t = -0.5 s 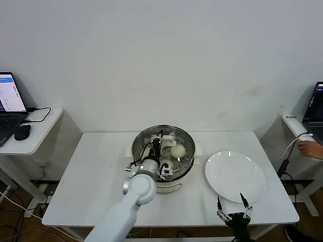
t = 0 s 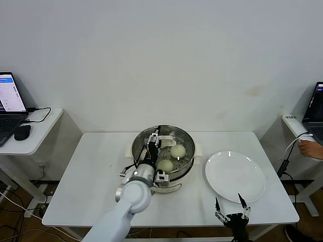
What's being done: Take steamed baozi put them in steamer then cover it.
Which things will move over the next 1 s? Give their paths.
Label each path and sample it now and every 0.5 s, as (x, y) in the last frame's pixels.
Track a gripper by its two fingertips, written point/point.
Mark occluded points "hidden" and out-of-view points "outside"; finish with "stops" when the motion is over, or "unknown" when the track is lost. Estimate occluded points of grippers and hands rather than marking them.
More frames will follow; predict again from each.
robot's left gripper: (161, 127)/(162, 137) (152, 136)/(160, 152) (113, 161)/(135, 169)

